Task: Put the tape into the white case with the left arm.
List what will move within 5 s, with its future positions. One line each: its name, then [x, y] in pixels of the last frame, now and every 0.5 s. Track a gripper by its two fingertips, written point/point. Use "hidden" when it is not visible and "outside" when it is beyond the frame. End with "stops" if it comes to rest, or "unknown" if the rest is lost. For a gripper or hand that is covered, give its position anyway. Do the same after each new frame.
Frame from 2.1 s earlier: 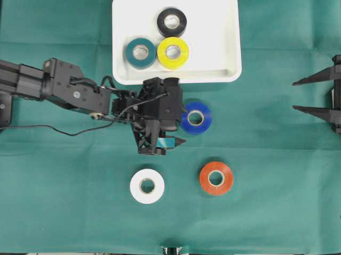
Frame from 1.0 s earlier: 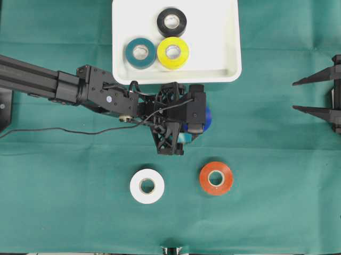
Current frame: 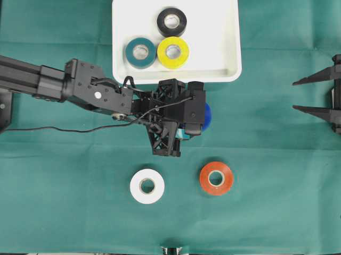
blue tape roll: [196, 116] [198, 101] [208, 68] [213, 48] [211, 45] [208, 51] stops
robot's left gripper: [199, 122]/[198, 132] [201, 106]/[200, 115] [212, 71]/[211, 81] [216, 53]/[215, 62] [214, 51]/[214, 60] [218, 44]/[216, 77] [201, 51]/[197, 86] [169, 64]/[164, 100] [144, 65]/[141, 101] [145, 72]/[142, 108] [156, 101]/[147, 139]

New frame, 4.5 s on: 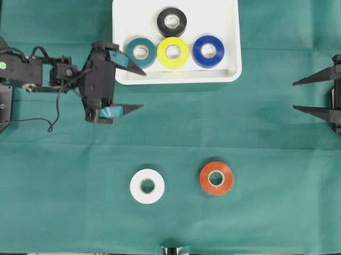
red tape roll: [216, 178] [216, 178] [216, 178] [216, 178] [216, 178] [216, 178] [216, 178] [215, 178] [212, 176] [208, 170] [205, 157]
robot's left gripper: [145, 71]/[142, 108] [156, 101]/[147, 138] [161, 103]/[153, 141] [201, 125]/[191, 159] [216, 136]/[210, 171] [220, 143]/[216, 176] [219, 148]/[218, 180] [219, 161]/[219, 171] [218, 161]/[218, 170] [216, 156]/[215, 166] [212, 141]/[211, 151]

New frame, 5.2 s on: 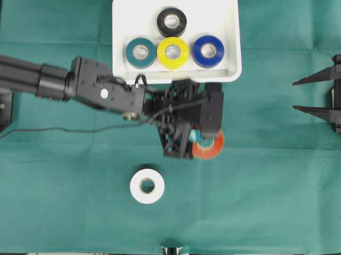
red tape roll: [206, 142] [194, 82] [201, 49] [199, 30] [201, 26] [203, 23] stops
robot's left gripper: [213, 123]/[212, 133] [199, 63]/[199, 72] [205, 28]/[205, 38] [201, 9]/[202, 19] [201, 4]/[203, 25] [197, 3]/[200, 36] [178, 6]/[181, 39] [153, 16]/[156, 50] [139, 51]/[137, 84] [124, 75]/[118, 109] [121, 79]/[116, 112]

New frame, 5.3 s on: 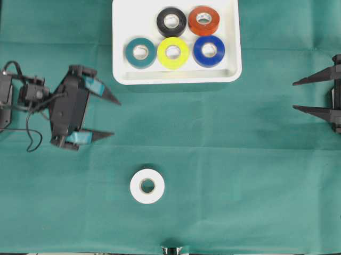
white tape roll: [147, 186] [147, 186] [147, 186] [147, 186] [147, 186] [147, 185] [148, 185] [149, 178] [151, 147] [149, 95] [145, 55]
robot's left gripper: [121, 102]/[113, 135] [117, 133]/[106, 165] [140, 142]/[129, 173] [153, 155]/[141, 185] [160, 159]/[149, 188] [159, 163]/[151, 184] [157, 170]/[153, 180] [159, 170]/[155, 181] [159, 130]/[157, 141] [155, 62]/[154, 73] [145, 15]/[146, 26]

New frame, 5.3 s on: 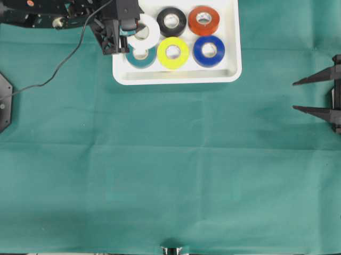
white tape roll: [143, 31] [142, 24] stops
robot's left gripper: [144, 12]/[145, 22] [143, 2]/[146, 32] [138, 10]/[141, 46] [139, 57]/[135, 94] [132, 100]/[125, 135] [127, 104]/[121, 139] [108, 99]/[101, 135] [89, 94]/[83, 132] [74, 90]/[67, 128] [58, 82]/[53, 120] [57, 81]/[51, 119]

